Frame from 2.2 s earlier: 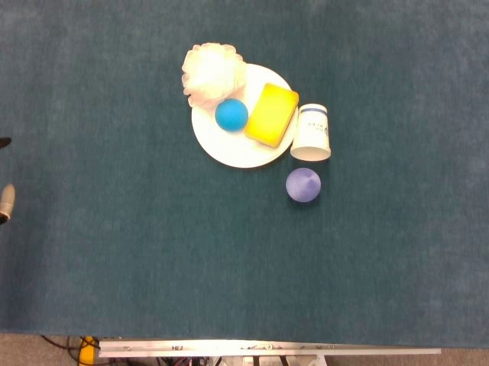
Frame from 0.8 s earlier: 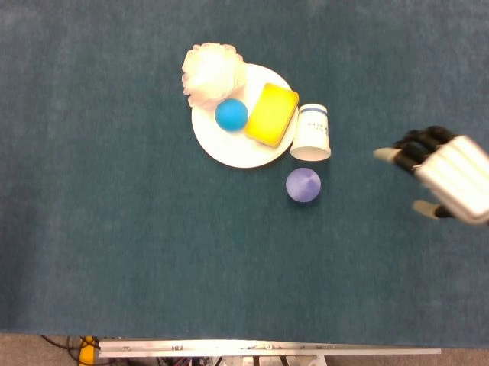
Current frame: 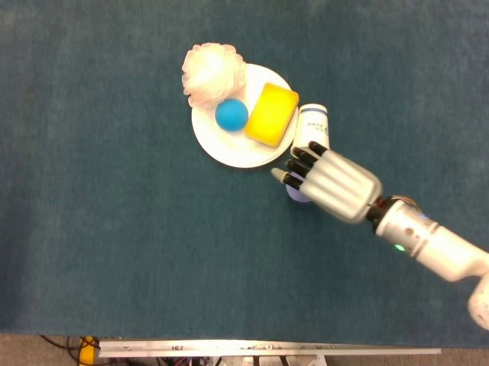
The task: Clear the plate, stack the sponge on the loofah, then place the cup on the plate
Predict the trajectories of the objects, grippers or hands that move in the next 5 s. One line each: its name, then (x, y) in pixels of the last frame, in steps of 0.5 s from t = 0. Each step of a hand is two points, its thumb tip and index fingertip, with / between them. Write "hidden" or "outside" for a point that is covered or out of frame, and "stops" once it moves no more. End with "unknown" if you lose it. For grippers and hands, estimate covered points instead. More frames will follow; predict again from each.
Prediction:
purple cone: (303, 185) (303, 185) hidden hidden hidden hidden hidden hidden (375, 199) stops
right robot hand: (315, 197)/(273, 172) (304, 196)/(264, 172) (303, 196)/(270, 177) (305, 197)/(278, 182) (319, 201)/(290, 187) (349, 215)/(321, 199) (360, 211)/(334, 195) (370, 208)/(342, 191) (375, 207)/(342, 187) (367, 198)/(332, 169) (348, 176)/(311, 140)

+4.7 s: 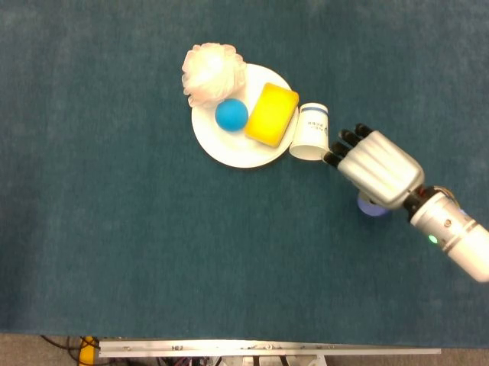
white paper cup: (310, 133) (310, 133) (310, 133) (310, 133) (317, 141) (289, 169) (262, 196) (249, 207) (242, 206) (238, 204) (231, 201)
left robot hand: outside outside outside outside outside outside outside outside outside (75, 209)/(99, 169) (143, 219)/(182, 190)
right robot hand: (361, 193)/(325, 158) (340, 164)/(302, 129) (330, 153)/(293, 116) (321, 155)/(280, 120) (322, 155)/(294, 133) (295, 174)/(269, 156) (264, 201)/(236, 184) (255, 212)/(223, 190) (276, 198)/(238, 164) (364, 162)/(317, 108) (418, 157)/(382, 94)

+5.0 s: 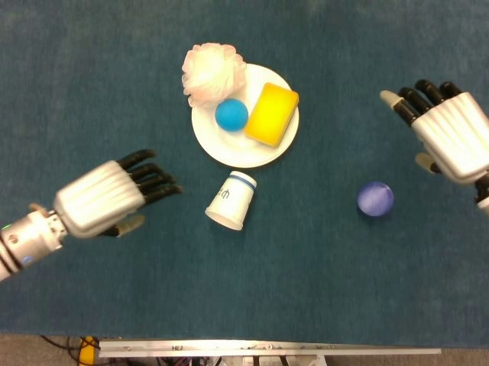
white paper cup: (231, 201) (231, 201) (231, 201) (231, 201) (231, 201) (233, 202) (234, 205) (225, 216) (197, 217) (156, 205) (144, 202)
left robot hand: (143, 219)/(182, 190) (173, 218)/(223, 197) (190, 223)/(239, 202) (207, 224)/(253, 196) (217, 222)/(259, 190) (225, 221)/(264, 188) (235, 220)/(265, 194) (228, 222)/(250, 202) (196, 218)/(212, 201) (145, 204)/(157, 185) (125, 197)/(160, 151)
right robot hand: (418, 157)/(382, 94) (433, 159)/(402, 95) (442, 159)/(413, 94) (453, 159)/(425, 93) (463, 160)/(437, 93) (470, 160)/(447, 92) (473, 160)/(451, 91) (471, 160)/(449, 91) (468, 160)/(445, 92) (461, 162)/(437, 94) (462, 161)/(439, 93)

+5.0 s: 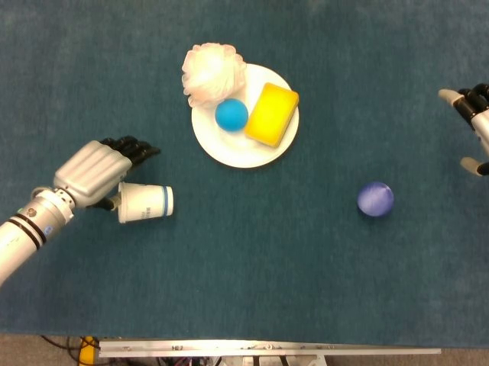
white paper cup: (144, 202) (141, 199) (138, 194) stops
pale pink loofah: (213, 74) (213, 74) (213, 74) (213, 74) (213, 74) (213, 74) (209, 86) (203, 107) (202, 139) (217, 179) (228, 216)
blue ball: (231, 115) (231, 115) (231, 115) (231, 115) (231, 115) (231, 115) (232, 120) (232, 130) stops
left robot hand: (125, 197)/(160, 151) (118, 191)/(151, 146) (108, 173)/(138, 126) (134, 149)/(160, 99) (187, 129)/(220, 82) (206, 108)/(240, 62) (209, 102)/(229, 72) (207, 110)/(218, 92) (203, 139)/(214, 120) (217, 179)/(230, 162) (229, 216)/(241, 201)
right robot hand: (462, 161)/(439, 93) (461, 162)/(439, 94) (463, 163)/(441, 94) (461, 166)/(438, 97) (460, 174)/(435, 106) (466, 177)/(443, 107) (471, 176)/(451, 105) (471, 175)/(450, 104) (468, 174)/(447, 104) (468, 176)/(446, 106) (469, 177)/(446, 108)

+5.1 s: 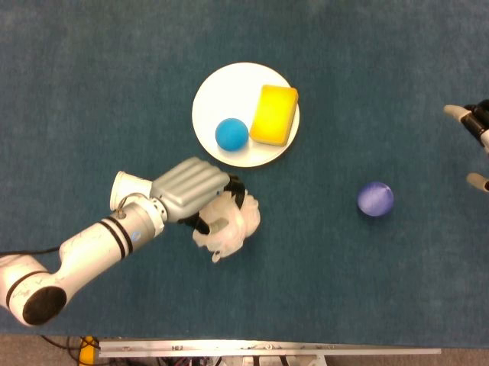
pale pink loofah: (226, 223) (232, 252) (267, 276) (264, 271) stops
blue ball: (231, 134) (231, 134) (231, 134) (231, 134) (231, 134) (231, 134) (231, 134) (231, 134) (230, 135) (234, 171) (247, 200)
left robot hand: (227, 222)/(239, 207) (230, 252)/(246, 236) (235, 254)/(271, 202) (217, 202)/(249, 147) (206, 170)/(232, 115) (215, 161)/(239, 108) (222, 157)/(242, 109) (232, 153)/(248, 115) (235, 151)/(244, 120) (236, 189)/(250, 156) (246, 217)/(265, 181)
right robot hand: (468, 177)/(445, 108) (469, 175)/(446, 107) (472, 173)/(450, 104) (468, 178)/(444, 109) (467, 180)/(443, 112) (470, 178)/(448, 109) (475, 177)/(455, 107) (478, 176)/(458, 106) (478, 176)/(458, 106) (473, 177)/(452, 108) (473, 178)/(451, 109)

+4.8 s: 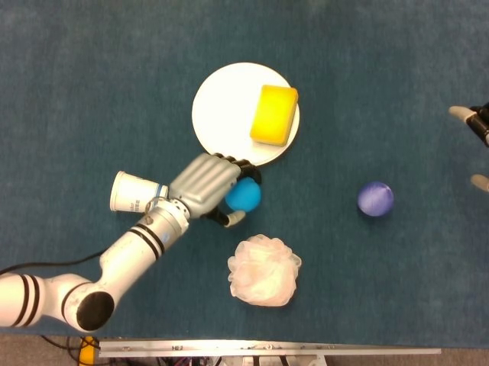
blue ball: (243, 194) (253, 208) (254, 208) (254, 207) (254, 207) (254, 207) (254, 207) (256, 208) (265, 201) (312, 173) (367, 159)
left robot hand: (244, 213)/(259, 183) (249, 223)/(275, 178) (211, 187)/(230, 130) (168, 155)/(179, 87) (105, 139)/(105, 66) (77, 143)/(71, 70) (68, 149)/(59, 74) (67, 152)/(57, 77) (66, 154)/(56, 79) (71, 158)/(61, 84) (80, 164)/(73, 91)
right robot hand: (472, 178)/(450, 110) (474, 178)/(453, 109) (447, 190)/(415, 127) (416, 203)/(373, 147) (367, 217)/(312, 174) (312, 224)/(264, 193) (279, 221)/(237, 196) (266, 220)/(233, 199) (269, 213)/(239, 191) (317, 183)/(286, 156) (372, 167)/(342, 137)

